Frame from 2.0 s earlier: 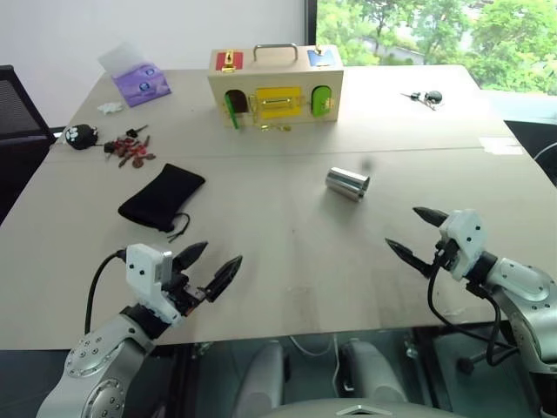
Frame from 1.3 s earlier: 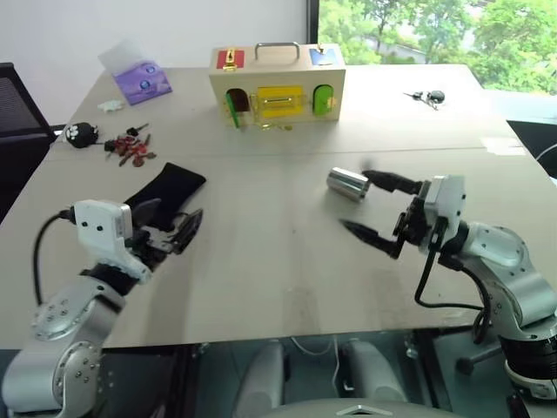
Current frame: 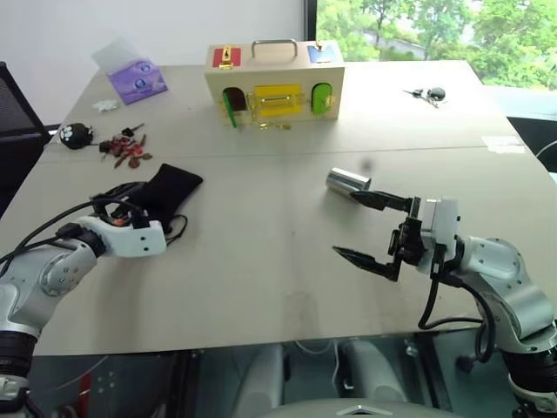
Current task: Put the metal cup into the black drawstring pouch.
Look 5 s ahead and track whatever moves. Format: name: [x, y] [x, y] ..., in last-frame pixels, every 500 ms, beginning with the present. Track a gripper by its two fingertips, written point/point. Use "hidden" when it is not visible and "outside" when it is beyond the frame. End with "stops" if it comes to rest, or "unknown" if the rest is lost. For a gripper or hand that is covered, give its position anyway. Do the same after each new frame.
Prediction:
black drawstring pouch: [162, 198] [164, 197] [199, 195] [210, 194] [215, 192] [228, 195] [243, 195] [240, 188] [237, 185] [238, 185] [253, 180]
metal cup: [348, 184] [348, 184] [348, 184] [348, 184] [348, 184] [348, 184] [348, 184] [345, 182] [331, 176] [306, 178] [282, 200]
left gripper: [148, 183]/[162, 218] [151, 199]/[164, 221] [191, 197]/[206, 218] [187, 206]/[202, 225] [197, 204]/[208, 220] [219, 204]/[227, 218] [248, 208]/[249, 212] [246, 201]/[247, 205] [242, 198]/[244, 202] [246, 196]/[248, 200] [260, 190]/[262, 194]
right gripper: [349, 193]/[332, 246] [352, 187]/[332, 235] [357, 183]/[334, 228] [356, 186]/[333, 233] [357, 188]/[334, 234] [362, 193]/[338, 234] [376, 187]/[348, 210] [352, 185]/[332, 194] [336, 180]/[324, 187] [313, 184]/[308, 189] [290, 207]/[285, 212]

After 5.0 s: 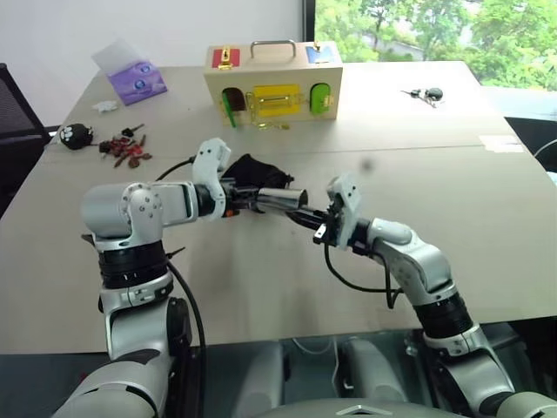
black drawstring pouch: [253, 180] [250, 189] [246, 192] [242, 192] [252, 198] [259, 198] [250, 194] [242, 194] [235, 193] [238, 192] [249, 195]
left gripper: [260, 190]/[262, 194] [266, 198]/[268, 202] [271, 182]/[276, 186] [265, 172]/[272, 177] [260, 178]/[265, 182] [254, 177]/[258, 182] [241, 174]/[245, 178] [225, 174]/[230, 179] [213, 171]/[217, 175] [216, 172]/[220, 176] [231, 175]/[236, 179]
right gripper: [290, 207]/[285, 212] [284, 199]/[278, 206] [246, 201]/[243, 207] [232, 196]/[230, 202] [243, 196]/[241, 203] [260, 191]/[258, 199] [273, 181]/[270, 194] [289, 174]/[277, 206] [280, 196]/[268, 222] [279, 182]/[273, 192] [318, 127]/[314, 131]

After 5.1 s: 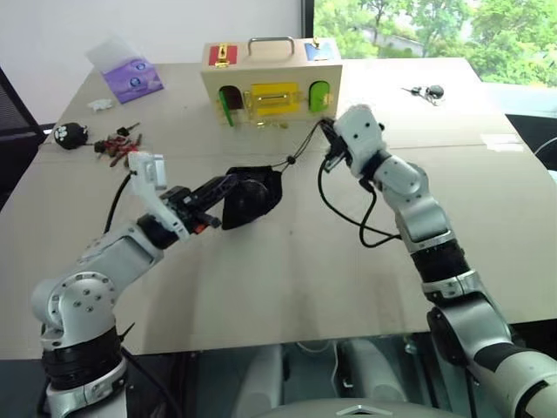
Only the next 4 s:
black drawstring pouch: [251, 195] [290, 176] [286, 177] [278, 172] [265, 166] [275, 200] [282, 214] [296, 217] [293, 218]
left gripper: [233, 175]/[238, 179] [279, 125]/[297, 134] [302, 110]/[314, 117] [296, 112]/[304, 117] [277, 125]/[285, 131] [291, 192]/[302, 197] [231, 179]/[261, 187] [208, 174]/[243, 180] [209, 209]/[242, 219]
right gripper: [324, 119]/[319, 123] [305, 54]/[302, 62] [296, 46]/[292, 54] [327, 43]/[323, 50] [388, 43]/[383, 48] [410, 177]/[396, 188] [402, 191]/[374, 216] [410, 187]/[377, 209] [414, 210]/[385, 238]

